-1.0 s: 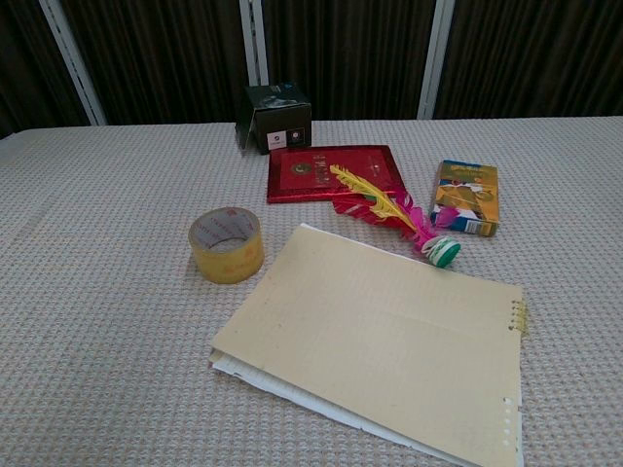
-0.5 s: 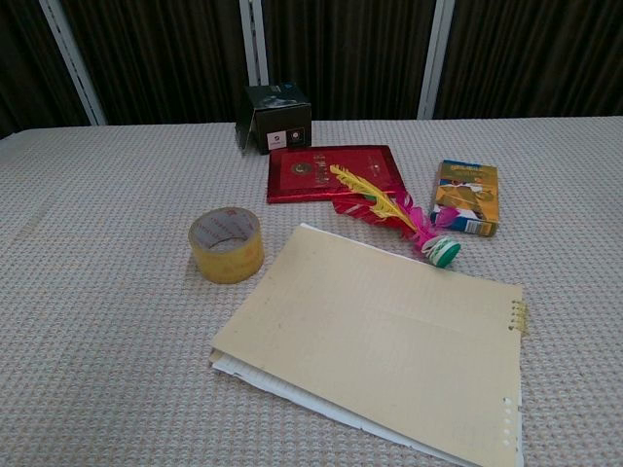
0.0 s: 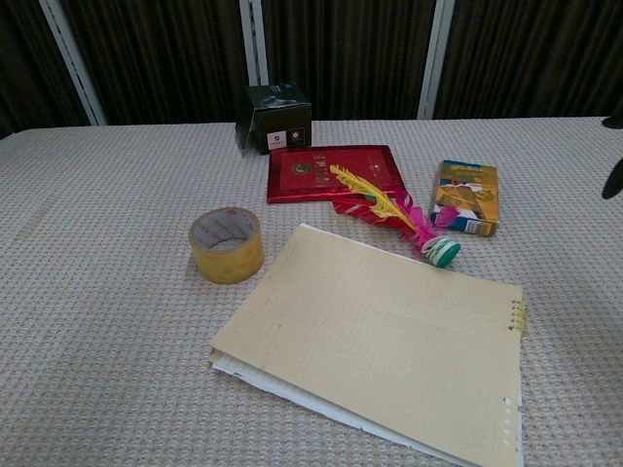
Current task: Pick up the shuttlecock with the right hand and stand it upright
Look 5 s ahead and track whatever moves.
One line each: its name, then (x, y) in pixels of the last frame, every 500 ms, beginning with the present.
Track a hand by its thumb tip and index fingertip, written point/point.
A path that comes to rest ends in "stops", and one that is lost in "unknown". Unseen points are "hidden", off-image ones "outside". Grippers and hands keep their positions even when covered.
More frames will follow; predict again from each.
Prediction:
colorful feather shuttlecock: (397, 214) (397, 214) (397, 214) (397, 214) (397, 214) (402, 214) (412, 213) (439, 205) (547, 175) (569, 222) (562, 224)
right robot hand: (621, 272)/(604, 197) (515, 252)/(489, 190) (449, 241)/(423, 184) (414, 228)/(391, 171) (391, 234)/(367, 176) (388, 235)/(368, 184) (384, 231)/(379, 192) (408, 210)/(417, 182) (534, 170)/(545, 135) (598, 169)/(594, 122) outside

